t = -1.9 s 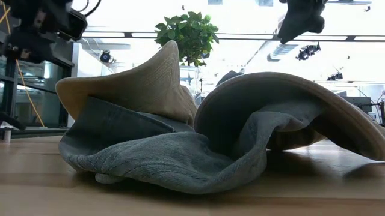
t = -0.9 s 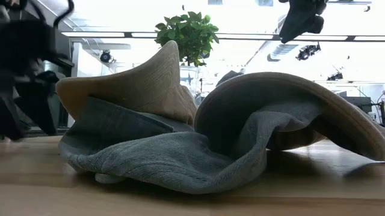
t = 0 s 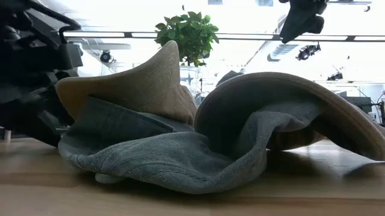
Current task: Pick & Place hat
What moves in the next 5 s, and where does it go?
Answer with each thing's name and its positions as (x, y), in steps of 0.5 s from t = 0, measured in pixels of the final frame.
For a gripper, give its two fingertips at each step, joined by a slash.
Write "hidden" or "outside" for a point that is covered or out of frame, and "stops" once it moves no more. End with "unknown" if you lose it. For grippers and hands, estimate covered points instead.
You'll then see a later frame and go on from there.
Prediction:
tan baseball cap: (134, 93) (134, 93) (134, 92) (135, 90) (137, 89) (143, 79) (152, 65) (165, 29) (183, 6) (194, 0) (190, 0)
robot's left gripper: (74, 119)/(58, 131) (96, 119)/(79, 130) (106, 122)/(84, 131) (106, 120)/(82, 127) (95, 123)/(93, 123) (104, 107)/(104, 107) (113, 65)/(113, 65) outside outside outside outside
robot's right gripper: (281, 37)/(283, 43) (282, 37)/(283, 43) (282, 37)/(283, 43) (282, 37)/(283, 43) (282, 37)/(283, 43) (281, 38)/(283, 43) (281, 37)/(283, 43) (282, 37)/(283, 43) (279, 31)/(279, 38) (268, 13)/(267, 22) (266, 13)/(265, 22)

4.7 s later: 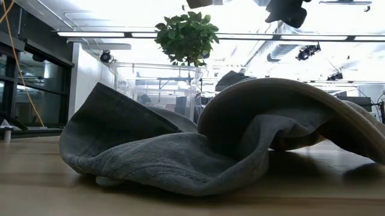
tan baseball cap: (199, 0) (185, 0) (172, 23) (160, 45) (154, 64) (159, 70) (159, 74) (158, 77) (156, 78) (159, 86) (161, 90)
robot's left gripper: outside outside outside (145, 33)/(145, 33) (150, 53)/(150, 53) (156, 65)/(156, 65) (152, 72)/(152, 72) (149, 74)/(150, 74) (146, 75)/(147, 76) (144, 76)/(150, 78) (142, 74)/(147, 78)

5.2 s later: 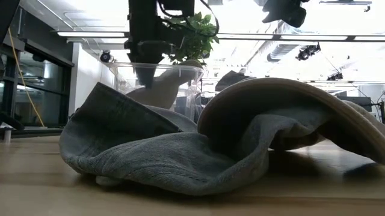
tan baseball cap: (161, 91) (168, 90) (173, 98) (175, 101) stops
robot's left gripper: (142, 74)/(147, 77) (155, 56)/(163, 56) (140, 44)/(148, 43) (137, 38)/(148, 35) (151, 38)/(173, 32) (150, 49)/(170, 46) (153, 60)/(173, 56) (151, 71)/(172, 68) (154, 78)/(174, 74) (153, 88)/(173, 86) (162, 96)/(177, 94)
robot's right gripper: (262, 13)/(262, 21) (263, 13)/(263, 22) (264, 11)/(264, 21) (280, 10)/(279, 20) (280, 9)/(280, 18) (277, 7)/(277, 17) (276, 7)/(276, 17) (276, 7)/(276, 17) (275, 7)/(276, 17) (272, 3)/(272, 13) (272, 3)/(272, 13)

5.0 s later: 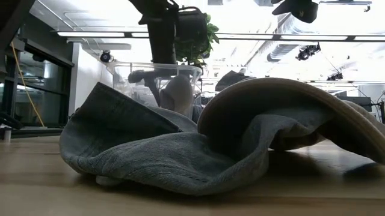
tan baseball cap: (176, 103) (168, 100) (161, 98) (161, 103) (162, 110) stops
clear plastic bin: (155, 102) (148, 102) (142, 103) stops
robot's left gripper: (162, 96)/(177, 94) (167, 87)/(168, 87) (165, 83)/(165, 83) (163, 87)/(165, 87) (155, 68)/(173, 68) (157, 31)/(177, 28) (166, 3)/outside outside (196, 7)/outside (198, 27)/(231, 2) (201, 34)/(234, 9)
robot's right gripper: (272, 3)/(272, 13) (272, 4)/(272, 14) (272, 4)/(272, 13) (272, 3)/(272, 13) (273, 4)/(273, 14) (278, 7)/(277, 17) (281, 9)/(281, 19) (283, 6)/(283, 17) (299, 12)/(299, 23) (328, 26)/(334, 36) (354, 78)/(361, 88)

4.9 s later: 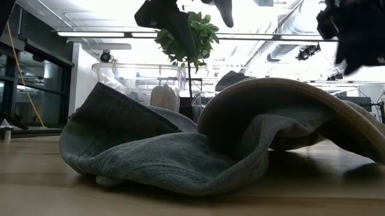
tan baseball cap: (291, 116) (291, 116) (291, 116) (291, 116) (288, 116) (286, 116) (285, 116) (280, 113) (274, 111) (269, 109) (271, 98)
gray denim cap: (182, 145) (182, 145) (182, 145) (182, 145) (178, 146) (174, 146) (174, 146) (161, 146) (148, 147) (135, 148) (134, 147)
robot's left gripper: (201, 31)/(235, 4) (175, 54)/(204, 38) (152, 71)/(177, 62) (147, 54)/(170, 44) (151, 38)/(173, 25) (151, 37)/(173, 23) stops
robot's right gripper: (341, 64)/(348, 75) (384, 99)/outside (364, 100)/(374, 129) (360, 111)/(375, 139) (342, 111)/(357, 144) (334, 100)/(345, 134) (315, 104)/(327, 135) (321, 110)/(333, 145) (284, 95)/(294, 128) (288, 101)/(290, 110) (286, 85)/(286, 85)

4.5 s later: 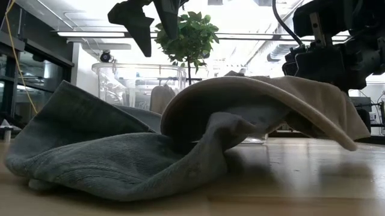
tan baseball cap: (269, 109) (271, 98) (283, 81) (295, 45) (283, 13) (268, 0) (254, 0) (240, 0) hidden hidden hidden
gray denim cap: (135, 148) (134, 147) (151, 146) (176, 145) stops
robot's left gripper: (152, 37)/(174, 21) (151, 37)/(173, 20) (149, 36)/(172, 20) (150, 36)/(172, 20) (150, 36)/(173, 19) (154, 34)/(179, 15) (176, 17)/outside outside outside outside outside
robot's right gripper: (288, 101)/(290, 110) (286, 85)/(286, 85) (288, 45)/(288, 45) outside outside outside outside outside outside outside outside

